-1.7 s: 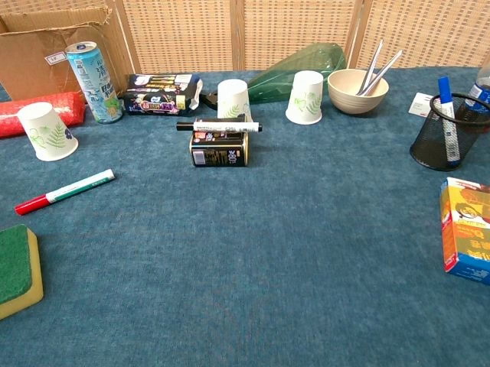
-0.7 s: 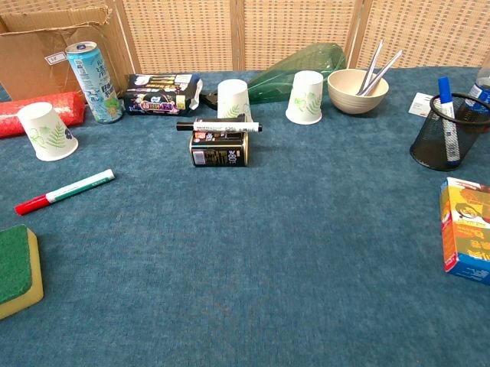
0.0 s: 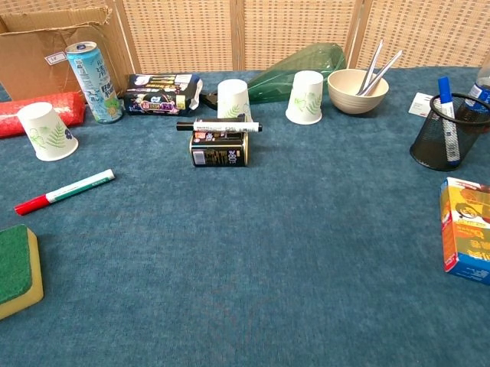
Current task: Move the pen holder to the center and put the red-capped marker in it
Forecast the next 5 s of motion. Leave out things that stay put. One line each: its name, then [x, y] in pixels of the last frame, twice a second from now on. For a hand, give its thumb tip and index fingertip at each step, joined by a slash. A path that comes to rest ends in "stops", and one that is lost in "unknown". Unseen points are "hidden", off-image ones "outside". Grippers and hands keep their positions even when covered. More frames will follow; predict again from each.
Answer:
black mesh pen holder: [449, 131] [449, 131] [449, 131] [449, 131] [450, 129] [428, 123] [384, 120] [267, 161] [199, 186] [187, 199] [190, 203]
blue-capped marker: [449, 121] [449, 121] [449, 121] [449, 121] [449, 118] [428, 111] [388, 103] [263, 141] [195, 169] [183, 183] [180, 194]
right hand: outside outside [479, 137]/[477, 79] [462, 145]/[470, 88] [460, 137]/[468, 88] [439, 133]/[442, 84] [400, 134]/[395, 75] [283, 177]/[267, 104] [214, 201]/[204, 131] [196, 212]/[193, 145] [242, 186]/[239, 89]

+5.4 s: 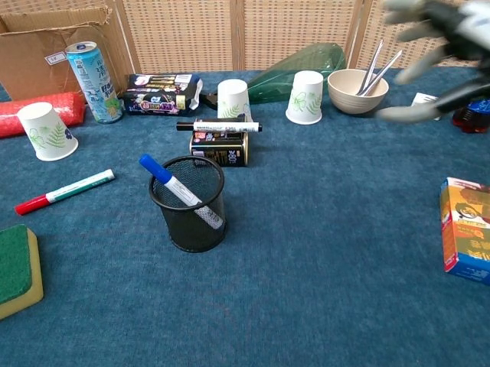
left hand: outside outside outside outside [15, 187]/[28, 153] [35, 198]/[43, 167] [51, 204]/[56, 177] [63, 207]/[65, 184] [65, 205]/[67, 188] [67, 203]/[68, 188] [70, 195]/[71, 184]

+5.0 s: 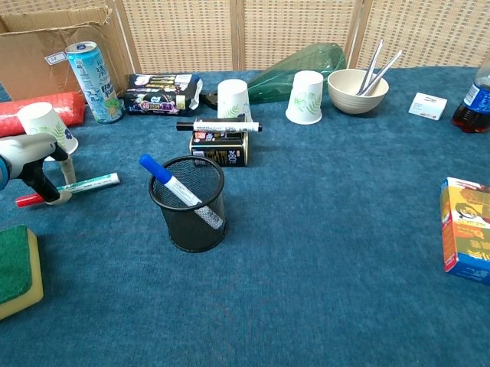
red-capped marker: [68, 190] [68, 160] [86, 102] [84, 89] [93, 80] [134, 77] [171, 98] [187, 118] [192, 139] [186, 180] [188, 186]
left hand: [70, 195]/[71, 183] [67, 165]/[70, 152] [80, 111]/[84, 93] [70, 97]/[82, 81] [86, 85]/[100, 74] [122, 76]/[138, 69] [156, 91]/[173, 85] [174, 108]/[191, 104] [178, 126]/[196, 124] [168, 106]/[240, 90] [102, 65]/[170, 31]

